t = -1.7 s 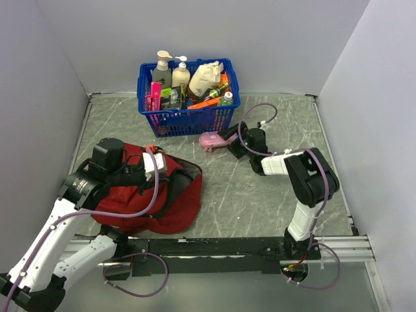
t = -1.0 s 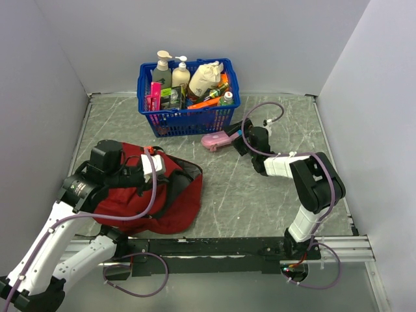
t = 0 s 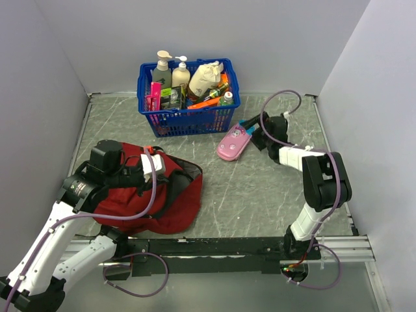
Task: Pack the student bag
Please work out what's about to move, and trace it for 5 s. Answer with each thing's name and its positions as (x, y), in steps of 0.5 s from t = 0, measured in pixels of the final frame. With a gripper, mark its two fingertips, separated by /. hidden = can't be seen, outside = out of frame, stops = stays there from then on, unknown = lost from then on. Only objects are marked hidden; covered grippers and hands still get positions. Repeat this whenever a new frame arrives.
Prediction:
pink pencil case: (236, 140) (233, 139) (233, 138) (233, 139) (230, 148) (213, 168) (193, 180) (178, 178) (184, 189) (174, 186) (175, 188)
robot's right gripper: (242, 124)/(251, 138) (236, 134)/(245, 149) (232, 130)/(238, 144) (236, 135)/(239, 142) (235, 144)/(239, 149) (218, 168)/(222, 171) (188, 180)/(194, 183) (179, 175)/(186, 178) (185, 187)/(193, 190) (160, 178)/(175, 183) (171, 179)/(188, 180)

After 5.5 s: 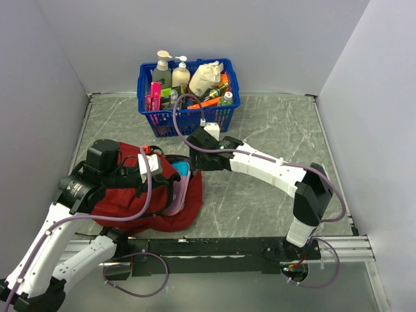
pink pencil case: (176, 189) (176, 189) (177, 190) (179, 194) (181, 194) (183, 195) hidden hidden hidden hidden hidden
red backpack: (148, 187) (148, 187) (148, 188) (150, 192) (153, 193) (156, 193) (158, 194) stops
robot's left gripper: (169, 182)/(169, 182) (169, 182)/(169, 182) (170, 184)/(170, 184) (175, 192)/(176, 196) (179, 184)/(181, 196) (182, 187)/(184, 207) (181, 181)/(186, 200) (181, 170)/(186, 194) (141, 157)/(148, 169) (112, 151)/(123, 162) (114, 154)/(127, 166)
robot's right gripper: (195, 166)/(212, 166) (198, 166)/(214, 166) (201, 185)/(214, 185) (201, 186)/(201, 186) (203, 188)/(203, 188) (200, 183)/(200, 183) (210, 193)/(210, 193) (220, 189)/(227, 187) (192, 206)/(199, 195) (154, 230)/(159, 217) (144, 229)/(149, 218)

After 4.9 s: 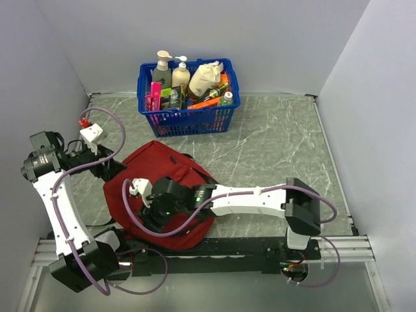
red backpack: (161, 196) (161, 196) (161, 196) (162, 196) (162, 196) (163, 195) (164, 194) (167, 192) stops
robot's left gripper: (113, 152)/(126, 165) (114, 153)/(127, 166) (115, 154)/(128, 166) (115, 153)/(128, 165) (115, 153)/(128, 165) (115, 153)/(128, 165) (115, 153)/(128, 166) (144, 176)/(148, 194) (148, 198)/(148, 214) (149, 206)/(148, 213) (148, 209)/(148, 209)
robot's right gripper: (144, 229)/(149, 216) (142, 229)/(146, 219) (142, 228)/(144, 223) (143, 227)/(145, 223) (142, 232)/(146, 223) (144, 225)/(144, 225) (155, 212)/(155, 212) (163, 204)/(163, 204) (163, 210)/(163, 210) (165, 217)/(165, 217) (164, 219)/(166, 217)

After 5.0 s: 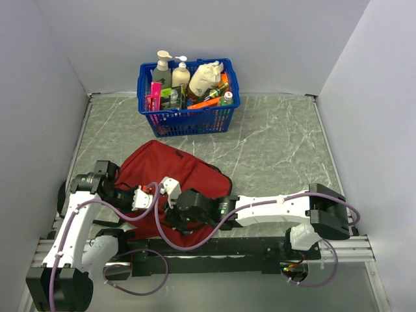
robot's right gripper: (164, 219)/(166, 217) (165, 223)/(169, 216) (166, 226)/(170, 220) (163, 221)/(167, 216) (162, 220)/(166, 214) (166, 215)/(166, 215) (177, 218)/(178, 218) (170, 226)/(176, 218) (166, 222)/(167, 221) (176, 216)/(176, 216) (184, 219)/(184, 219)

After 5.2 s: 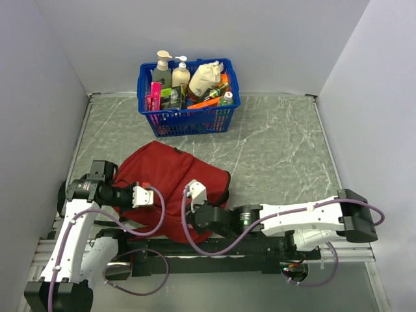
robot's left gripper: (146, 203)/(146, 203) (136, 193)/(136, 194) (159, 184)/(156, 207) (180, 216)/(177, 227) (184, 213)/(183, 221) (183, 217)/(183, 217) (182, 221)/(182, 221) (179, 224)/(179, 224) (196, 205)/(192, 224) (212, 207)/(215, 224) (217, 214)/(218, 215)
robot's right gripper: (187, 217)/(187, 217) (194, 210)/(194, 210) (187, 211)/(187, 211) (189, 212)/(189, 212) (191, 211)/(191, 211) (192, 208)/(192, 208) (212, 210)/(212, 210) (228, 196)/(228, 196) (222, 193)/(222, 193) stops

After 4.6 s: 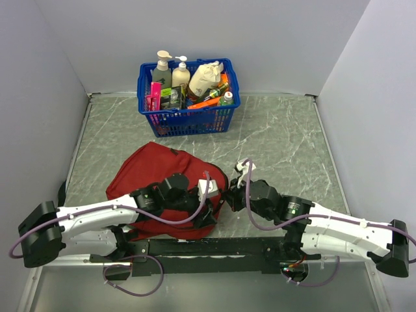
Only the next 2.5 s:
red backpack: (168, 191) (168, 191) (169, 195) (179, 192) (187, 189) (187, 188)
robot's left gripper: (212, 205)/(217, 222) (218, 216)/(218, 216) (210, 234)/(210, 234) (207, 230)/(207, 230) (199, 239)/(199, 239) (205, 231)/(201, 236)
robot's right gripper: (222, 193)/(222, 193) (226, 193)/(226, 193) (226, 173)/(226, 173) (240, 166)/(240, 166) (238, 179)/(238, 179) (229, 166)/(229, 166)

